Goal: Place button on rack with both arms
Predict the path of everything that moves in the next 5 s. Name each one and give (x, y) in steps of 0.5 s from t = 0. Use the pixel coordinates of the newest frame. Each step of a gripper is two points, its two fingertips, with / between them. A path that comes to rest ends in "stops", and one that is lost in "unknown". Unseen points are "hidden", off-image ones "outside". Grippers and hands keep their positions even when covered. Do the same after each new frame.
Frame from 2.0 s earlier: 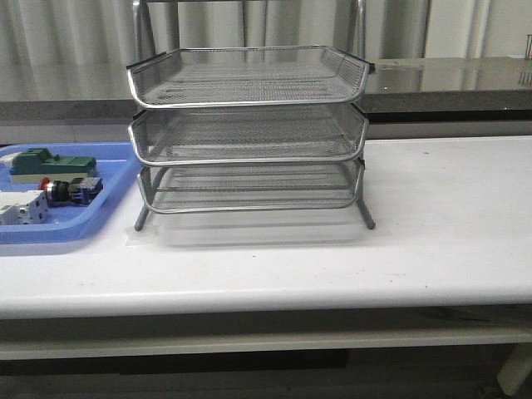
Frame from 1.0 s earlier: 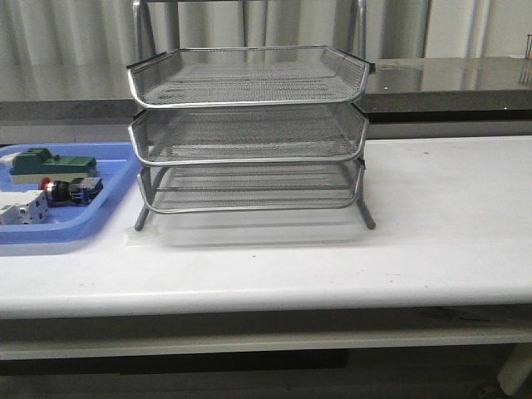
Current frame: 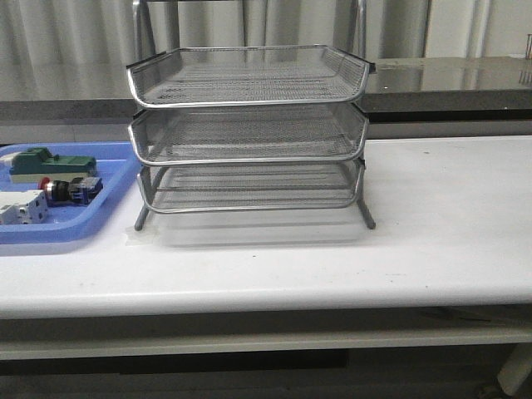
silver mesh sliding tray: (249, 134) (249, 134) (249, 134) (249, 134) (249, 134) (248, 134) (248, 134) (245, 139) (243, 150) (245, 164) (244, 168)
robot's right gripper: outside outside (469, 113)/(517, 147) (376, 123)/(414, 148) (349, 138)/(383, 160) (318, 152)/(349, 174) (321, 153)/(339, 167) (331, 181)/(350, 196) (339, 212)/(362, 228) (356, 229)/(383, 247) (357, 226)/(399, 249)

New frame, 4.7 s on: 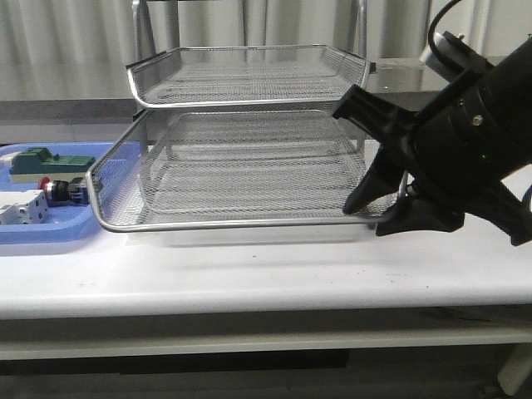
silver mesh sliding tray: (245, 166) (243, 168) (242, 171) (243, 177) stops
robot's right gripper: (359, 229)/(386, 247) (359, 233)/(405, 253) (379, 172)/(424, 189) (498, 151)/outside outside outside outside stops

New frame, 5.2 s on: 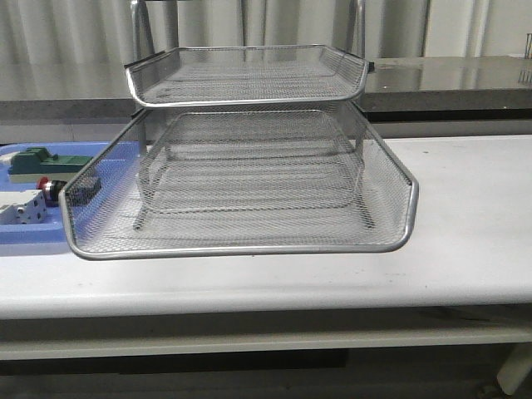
red-capped push button: (71, 190) (71, 190) (71, 190) (71, 190) (71, 190) (71, 190) (69, 190) (68, 190) (68, 189) (68, 180) (69, 134)
robot's left gripper: outside outside outside outside (29, 103)/(55, 127) (53, 155)/(71, 178) (62, 171)/(78, 195) (66, 182)/(81, 207) (69, 185)/(82, 207) (73, 192)/(79, 202) (71, 136)/(79, 144)

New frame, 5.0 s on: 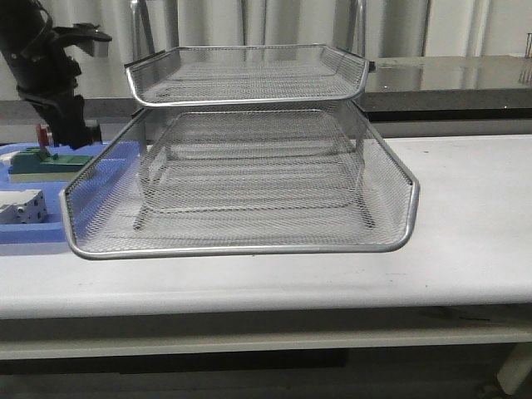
red-capped push button: (69, 134) (56, 63) (92, 12) (193, 46) (233, 137) (239, 159) (240, 166) stops
robot's left gripper: (71, 136)/(79, 144) (54, 62)/(67, 68) outside/(97, 2) (209, 35)/(221, 43) (247, 149)/(257, 160) (250, 160)/(261, 171) (246, 156)/(268, 177) (216, 27)/(248, 37) outside outside outside

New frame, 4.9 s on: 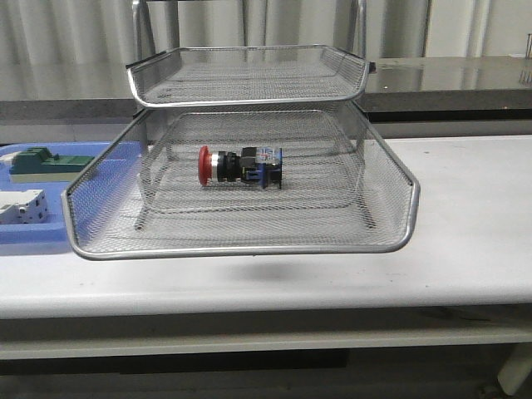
silver mesh sliding tray: (244, 179) (244, 179) (244, 179) (244, 179) (244, 179) (244, 179) (244, 179) (246, 173) (248, 167) (248, 150) (249, 136)
red-capped push button: (240, 166) (240, 166) (240, 166) (240, 166) (240, 166) (240, 166) (240, 166) (243, 161) (246, 156) (247, 139) (249, 126)
robot's right gripper: outside outside outside outside outside outside (382, 277)/(382, 277) (311, 327)/(311, 327) (287, 280)/(287, 280) (295, 232)/(295, 232) (306, 190)/(306, 190)

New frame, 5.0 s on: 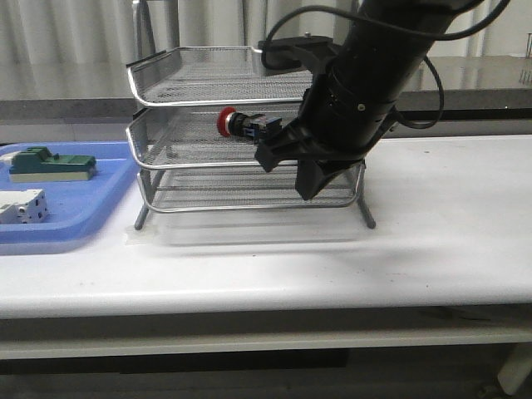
robot's right gripper: (306, 190)/(306, 190) (309, 183)/(309, 183) (359, 114)/(359, 114) outside outside outside outside outside outside outside outside

